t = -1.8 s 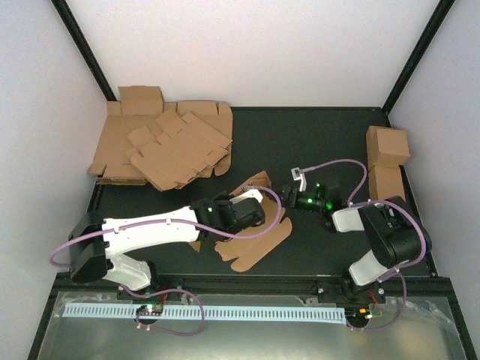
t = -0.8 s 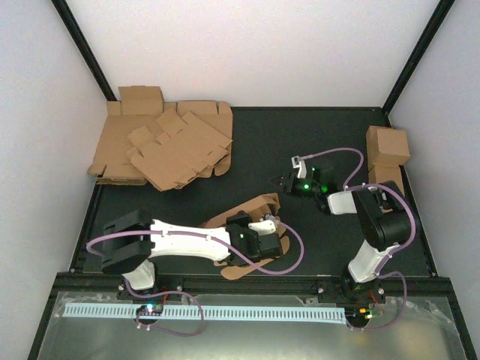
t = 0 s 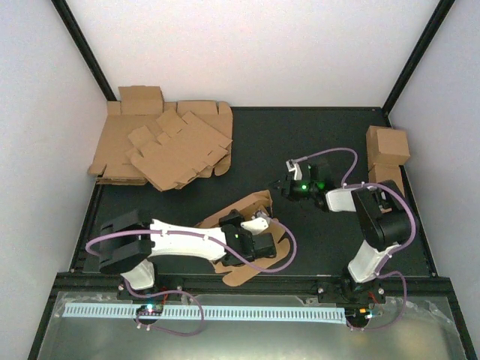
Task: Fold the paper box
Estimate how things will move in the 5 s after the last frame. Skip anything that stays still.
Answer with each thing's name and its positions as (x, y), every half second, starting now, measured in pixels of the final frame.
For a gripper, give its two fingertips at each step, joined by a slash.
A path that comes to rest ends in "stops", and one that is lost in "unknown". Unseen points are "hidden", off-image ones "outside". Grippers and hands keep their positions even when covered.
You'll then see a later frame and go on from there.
brown cardboard box blank: (246, 238) (246, 240) (246, 243) (247, 245) (247, 247) (247, 245) (248, 245) (248, 244) (245, 243) (240, 244) (237, 243)
left gripper: (259, 211)/(264, 214) (259, 211)/(263, 215) (260, 215)/(265, 218) (262, 218)/(266, 222) (263, 222)/(268, 226) (263, 221)/(268, 225) (264, 221)/(269, 225) (266, 217)/(271, 222) (254, 214)/(260, 211) (242, 214)/(250, 203) (246, 211)/(254, 203)
right gripper: (269, 184)/(273, 190) (269, 196)/(272, 201) (268, 203)/(270, 209) (267, 209)/(269, 216) (266, 215)/(268, 223) (261, 218)/(264, 225) (262, 217)/(264, 223) (264, 215)/(265, 222) (262, 214)/(265, 221) (258, 213)/(262, 219) (254, 211)/(258, 218)

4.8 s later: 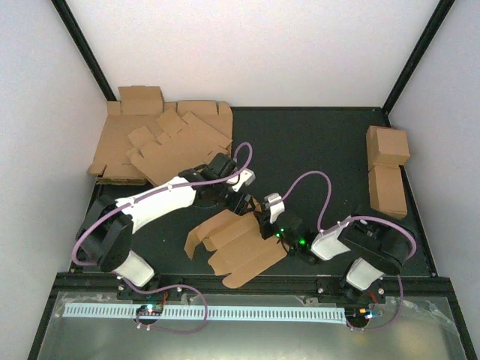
brown cardboard box blank: (237, 244) (236, 242) (237, 241) (239, 241) (241, 241) (242, 241) (241, 241) (245, 243) (247, 243) (246, 243) (243, 242)
left gripper: (247, 214)/(255, 205) (245, 207)/(252, 200) (248, 208)/(255, 201) (250, 208)/(257, 202) (255, 209)/(261, 204) stops
right gripper: (254, 211)/(258, 218) (253, 211)/(257, 218) (252, 211)/(256, 217) (255, 212)/(259, 218) (258, 215)/(261, 220) (261, 217)/(265, 221) stops

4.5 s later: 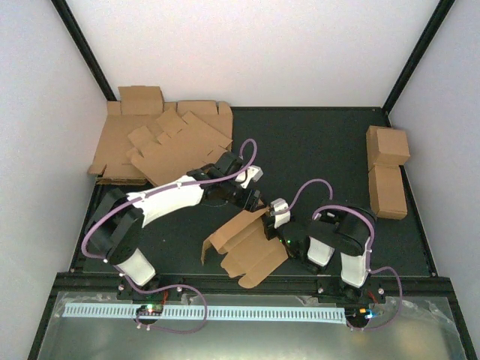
brown cardboard box blank: (246, 243) (243, 242) (239, 241) (239, 236) (243, 227) (248, 204) (253, 176) (254, 170) stops
left gripper: (258, 210)/(266, 204) (255, 210)/(264, 204) (253, 209)/(261, 203) (243, 206)/(251, 198) (225, 198)/(232, 187) (221, 203)/(229, 189) (221, 210)/(229, 196) (223, 211)/(230, 197) (225, 210)/(232, 196) stops
right gripper: (263, 214)/(266, 220) (262, 213)/(266, 219) (262, 212)/(265, 218) (263, 211)/(266, 216) (269, 204)/(272, 209) (277, 192)/(281, 197) (285, 179)/(290, 182) (287, 175)/(292, 178) stops

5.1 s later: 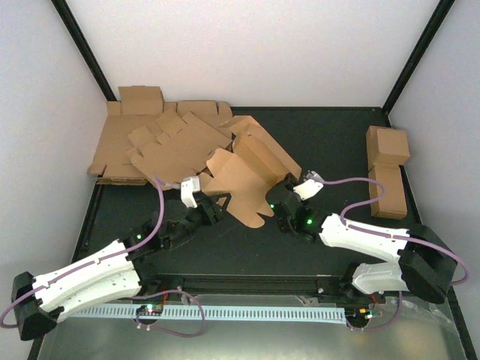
brown cardboard box blank: (251, 171) (252, 170) (249, 168) (246, 165) (243, 163) (254, 190) (254, 202) (252, 204) (251, 204) stops
left gripper: (226, 208)/(230, 195) (222, 209)/(227, 199) (221, 205)/(226, 195) (220, 200)/(225, 191) (219, 195)/(223, 187) (222, 211)/(227, 203) (222, 219)/(227, 212) (220, 221)/(225, 215) stops
right gripper: (287, 175)/(292, 178) (289, 173)/(293, 176) (283, 178)/(288, 184) (276, 185)/(281, 193) (269, 191)/(274, 202) (276, 193)/(280, 200) (278, 188)/(282, 194) (273, 168)/(280, 179) (268, 170)/(276, 181) (263, 180)/(272, 190) (259, 189)/(265, 195)

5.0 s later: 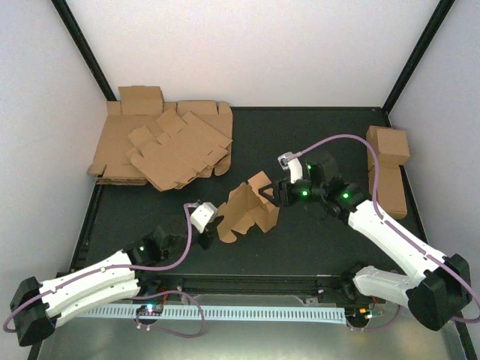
left gripper: (219, 222)/(223, 216) (219, 222)/(223, 216) (221, 221)/(226, 215) (222, 220)/(228, 213) (222, 217)/(227, 210) (220, 203)/(225, 195) (221, 190)/(225, 181) (233, 179)/(238, 173) (244, 172)/(248, 167) (248, 179)/(249, 174) (250, 182)/(252, 179)
right gripper: (259, 190)/(265, 195) (271, 195)/(276, 201) (272, 195)/(277, 201) (274, 196)/(278, 201) (273, 195)/(277, 200) stops

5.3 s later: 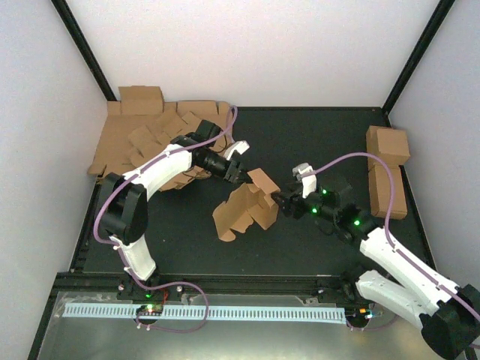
left gripper: (251, 183)/(253, 179) (252, 182)/(254, 178) (254, 180)/(256, 177) (253, 184)/(255, 180) (253, 184)/(255, 181) (253, 184)/(256, 182) (250, 181)/(254, 177) (243, 179)/(250, 174) (232, 190)/(239, 184) (219, 217)/(225, 209) (222, 230)/(227, 223)
right gripper: (271, 193)/(275, 199) (271, 193)/(275, 198) (271, 192)/(275, 197) (270, 194)/(274, 200) (273, 194)/(277, 200) (272, 180)/(278, 189) (266, 182)/(273, 190) (264, 194)/(270, 199) (264, 196)/(270, 201) (262, 197)/(268, 203) (259, 199)/(265, 204)

